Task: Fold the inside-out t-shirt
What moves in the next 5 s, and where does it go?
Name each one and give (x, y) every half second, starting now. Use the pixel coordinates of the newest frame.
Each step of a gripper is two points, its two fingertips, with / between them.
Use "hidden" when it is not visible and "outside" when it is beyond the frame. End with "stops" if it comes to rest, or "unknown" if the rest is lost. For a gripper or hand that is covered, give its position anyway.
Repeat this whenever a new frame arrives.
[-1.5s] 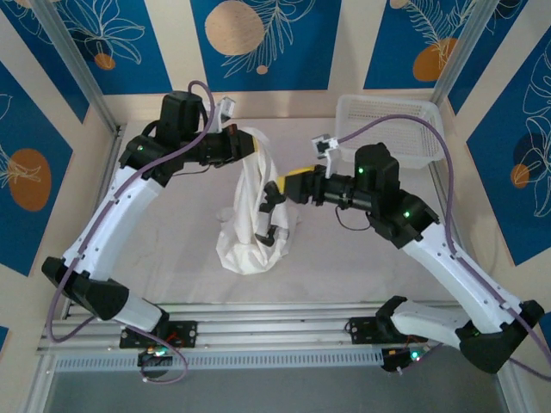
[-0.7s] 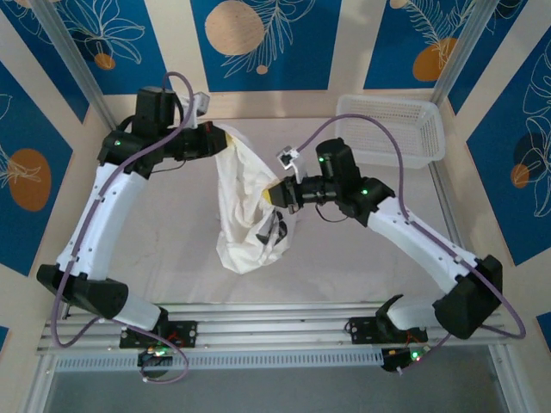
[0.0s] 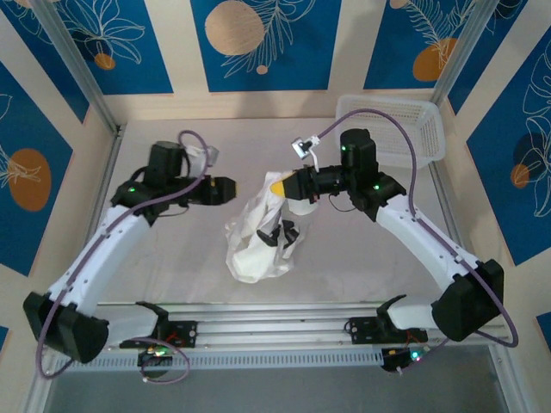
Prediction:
robot's left gripper: (226, 189)/(238, 190) (258, 197)/(258, 197) (258, 205)/(271, 207) (271, 220)/(282, 222) (275, 176)/(275, 176) (276, 167)/(276, 167) (262, 165)/(262, 165) (239, 169)/(249, 167) (241, 220)/(256, 218) (256, 190)/(256, 190) (255, 180)/(255, 180)
robot's right gripper: (272, 188)/(272, 188) (285, 184)/(285, 183) (298, 191)/(298, 191) (295, 189)/(296, 189) (315, 191)/(321, 191) (278, 198)/(292, 185) (277, 194)/(277, 194) (275, 199)/(275, 199) (273, 199)/(273, 199) (299, 187)/(300, 187) (298, 199)/(310, 191)

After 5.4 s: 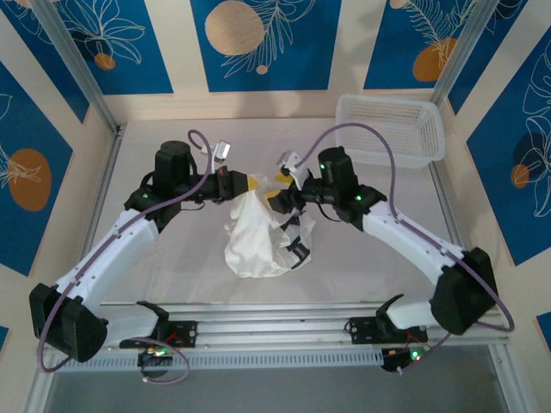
robot's left gripper: (256, 184)/(256, 184) (243, 180)/(243, 180) (228, 179)/(241, 181) (256, 200)/(265, 205) (268, 192)/(268, 192) (267, 175)/(267, 175) (269, 178)/(269, 178) (265, 177)/(265, 177) (251, 186)/(254, 185) (240, 204)/(250, 207) (255, 195)/(263, 198)
robot's right gripper: (266, 196)/(275, 179) (258, 197)/(258, 197) (275, 181)/(275, 181) (274, 182)/(274, 182) (283, 177)/(283, 176) (298, 178)/(303, 179) (286, 192)/(296, 188) (274, 200)/(274, 200) (281, 190)/(281, 190) stops

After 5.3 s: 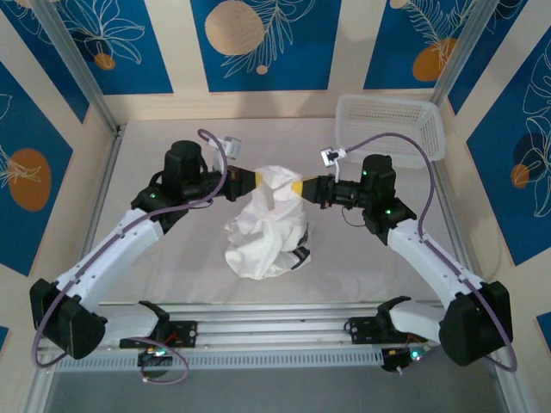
white t-shirt with black print: (269, 225) (268, 227) (268, 230) (268, 230) (268, 230) (268, 229) (268, 225) (276, 231) (286, 239) (290, 241) (293, 242)
robot's left gripper: (261, 177)/(261, 177) (261, 175)/(261, 175) (262, 177)/(262, 177) (259, 179)/(259, 179) (259, 180)/(259, 180) (260, 180)/(260, 180) (252, 180)/(252, 180) (275, 184)/(275, 184) (321, 218)/(328, 232) (260, 179)/(285, 194) (193, 213)/(216, 206)
robot's right gripper: (293, 185)/(294, 185) (284, 200)/(292, 192) (259, 185)/(272, 168) (251, 184)/(259, 169) (281, 188)/(284, 185) (275, 201)/(285, 189) (281, 179)/(285, 176) (302, 153)/(303, 153) (360, 191)/(377, 196) (313, 179)/(328, 182) (251, 219)/(266, 210)

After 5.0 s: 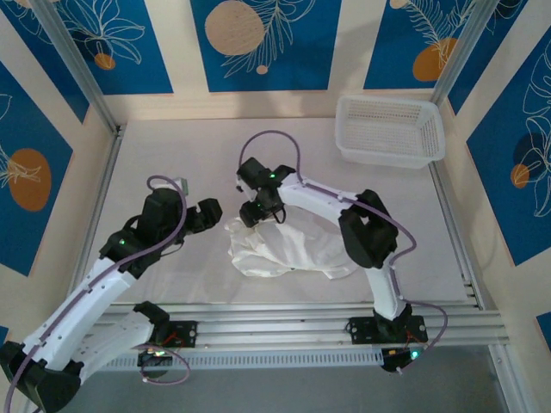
white t-shirt with black print: (293, 242) (291, 241) (285, 238) (259, 223) (233, 207) (249, 230) (252, 235) (252, 234) (252, 232) (251, 233) (249, 227)
robot's left gripper: (192, 213)/(216, 206) (195, 218)/(216, 208) (190, 218)/(211, 207) (190, 217)/(210, 207) (187, 215)/(209, 205) (190, 213)/(212, 204) (190, 219)/(212, 209) (182, 223)/(203, 211) (200, 222)/(218, 215) (244, 222)/(258, 215) (246, 202)/(246, 202)
robot's right gripper: (250, 220)/(264, 211) (252, 185)/(253, 185) (239, 219)/(250, 211) (235, 201)/(235, 201) (253, 144)/(253, 144) (339, 216)/(346, 218) (250, 213)/(260, 204) (229, 246)/(237, 235) (239, 205)/(239, 205) (237, 191)/(237, 191) (262, 181)/(263, 181)

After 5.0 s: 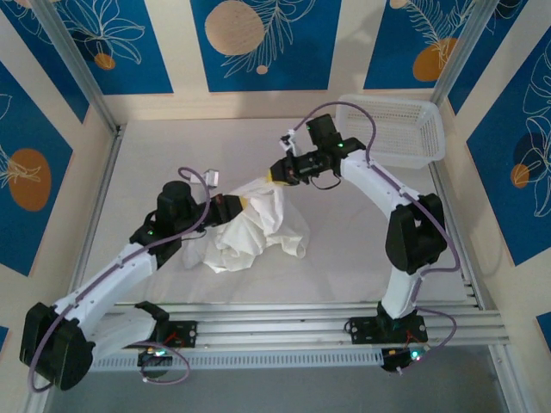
robot's left gripper: (245, 202)/(246, 202) (245, 207)/(245, 207) (249, 210)/(250, 210) (235, 209)/(235, 209) (220, 204)/(233, 201) (242, 216)/(248, 210) (253, 214)/(253, 214) (244, 215)/(244, 215) (242, 235)/(242, 235) (236, 235)/(236, 235) (221, 238)/(234, 238)
robot's right gripper: (267, 179)/(268, 180) (286, 183)/(296, 184) (267, 203)/(276, 198) (252, 201)/(252, 201) (266, 189)/(266, 189) (266, 187)/(266, 187) (262, 190)/(262, 190) (289, 211)/(295, 213) (251, 216)/(261, 210) (260, 228)/(260, 228) (256, 215)/(256, 215)

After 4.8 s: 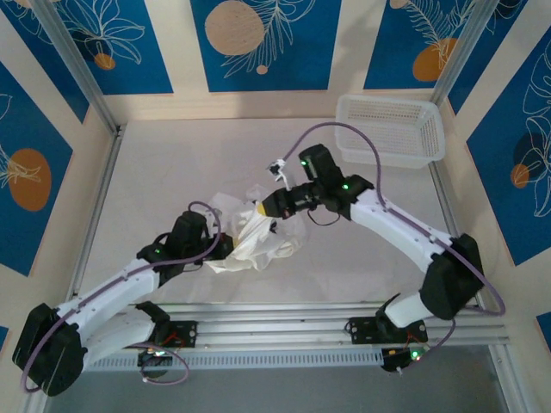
robot's left gripper: (232, 243)/(232, 243) (215, 220)/(232, 225) (233, 222)/(244, 230) (248, 202)/(248, 202) (250, 207)/(250, 207) (250, 207)/(250, 207) (237, 208)/(245, 211) (246, 194)/(259, 207) (249, 204)/(258, 209) (245, 201)/(253, 204) (245, 198)/(256, 200)
robot's right gripper: (259, 210)/(259, 210) (256, 215)/(256, 215) (256, 216)/(256, 215) (291, 210)/(295, 210) (272, 206)/(285, 208) (267, 217)/(279, 210) (274, 215)/(274, 215) (270, 218)/(270, 217) stops

